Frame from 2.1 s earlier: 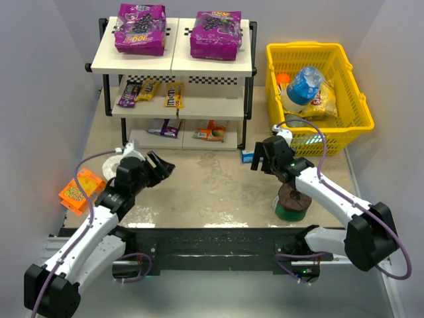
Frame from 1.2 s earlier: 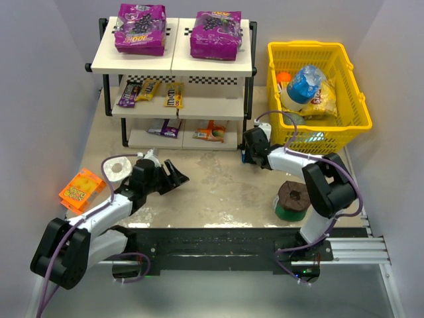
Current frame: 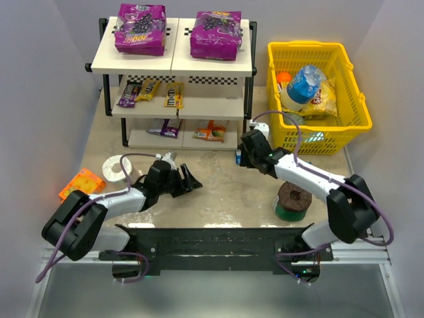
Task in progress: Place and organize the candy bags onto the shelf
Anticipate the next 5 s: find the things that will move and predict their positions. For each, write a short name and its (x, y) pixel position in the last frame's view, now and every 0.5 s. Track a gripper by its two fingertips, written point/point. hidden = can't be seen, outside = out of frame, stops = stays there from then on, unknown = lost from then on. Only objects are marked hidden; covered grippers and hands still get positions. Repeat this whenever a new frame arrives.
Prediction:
blue candy bar: (252, 158) (252, 156) (249, 162) (242, 167) (238, 170) (237, 170) (235, 166) (224, 140) (205, 108) (195, 90) (193, 90)
robot's left gripper: (190, 189)/(201, 185) (195, 186)/(206, 182) (201, 180)/(212, 176) (214, 172)/(224, 168) (222, 169)/(229, 167) (226, 169)/(229, 168) (226, 168)/(226, 168) (212, 145)/(212, 145) (195, 113)/(195, 113) (190, 97)/(190, 97) (191, 99)/(191, 99)
robot's right gripper: (244, 160)/(254, 160) (252, 154)/(261, 154) (243, 159)/(252, 160) (236, 167)/(245, 167) (240, 166)/(246, 166) (241, 169)/(245, 170) (238, 159)/(254, 161) (249, 156)/(267, 158) (251, 157)/(269, 159) stops

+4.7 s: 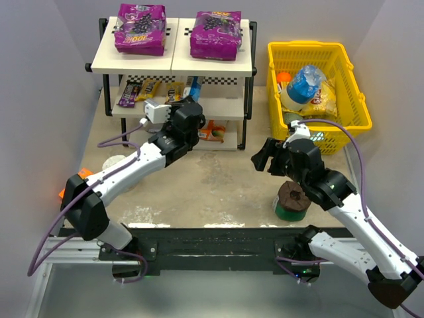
brown and green roll: (292, 201) (292, 201) (292, 201) (292, 201) (292, 201) (295, 203) (310, 209) (319, 212) stops
robot's left gripper: (189, 97)/(189, 97) (191, 100)/(191, 100) (194, 98)/(194, 98) (194, 103)/(196, 96) (194, 106)/(197, 98) (182, 144)/(188, 138) (182, 150)/(188, 145) (185, 149)/(192, 144) (175, 146)/(184, 141) stops
robot's right gripper: (253, 157)/(271, 160) (254, 157)/(272, 159) (256, 156)/(275, 158) (256, 156)/(275, 158) (255, 156)/(273, 159) (250, 183)/(268, 189) (284, 180)/(297, 193) (298, 176)/(310, 190) (313, 161)/(323, 177) (314, 159)/(324, 173) (308, 159)/(317, 172)

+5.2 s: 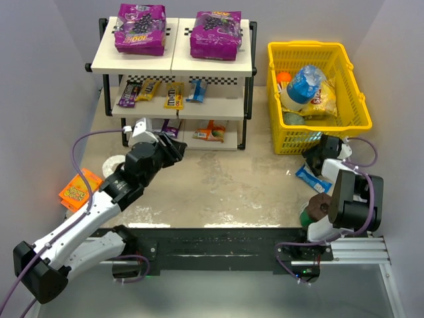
blue candy bar: (313, 180) (311, 180) (311, 181) (314, 183) (314, 184) (305, 183) (260, 190) (246, 191) (246, 191) stops
robot's left gripper: (175, 147)/(185, 144) (181, 149)/(191, 146) (185, 152)/(194, 149) (186, 152)/(196, 149) (185, 151)/(195, 148) (183, 151)/(193, 148) (183, 159)/(193, 156) (192, 178)/(203, 175) (214, 192)/(223, 190) (225, 197)/(233, 194) (232, 192)/(239, 189)
robot's right gripper: (303, 156)/(310, 168) (269, 163)/(277, 172) (289, 170)/(300, 177) (294, 179)/(305, 184) (298, 183)/(298, 183) (289, 175)/(289, 175) (234, 177)/(240, 179) (245, 170)/(249, 172) (251, 180)/(254, 181) stops

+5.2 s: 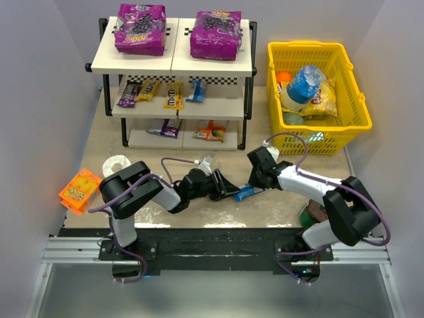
blue candy bar: (250, 191) (249, 191) (233, 147) (221, 110) (220, 92) (223, 92) stops
robot's left gripper: (235, 192)/(240, 189) (236, 192)/(236, 192) (228, 160)/(228, 160) (209, 116)/(209, 116) (216, 98)/(216, 98) (221, 101)/(221, 101) (218, 105)/(223, 98) (210, 123)/(217, 113) (156, 147)/(173, 139) (113, 154)/(135, 148) (108, 151)/(132, 148)
robot's right gripper: (251, 183)/(253, 183) (252, 181)/(254, 181) (256, 164)/(272, 170) (265, 154)/(284, 163) (268, 157)/(288, 166) (268, 158)/(289, 167) (268, 159)/(289, 168) (268, 155)/(289, 164) (265, 153)/(288, 160) (269, 148)/(292, 155) (273, 143)/(297, 152)

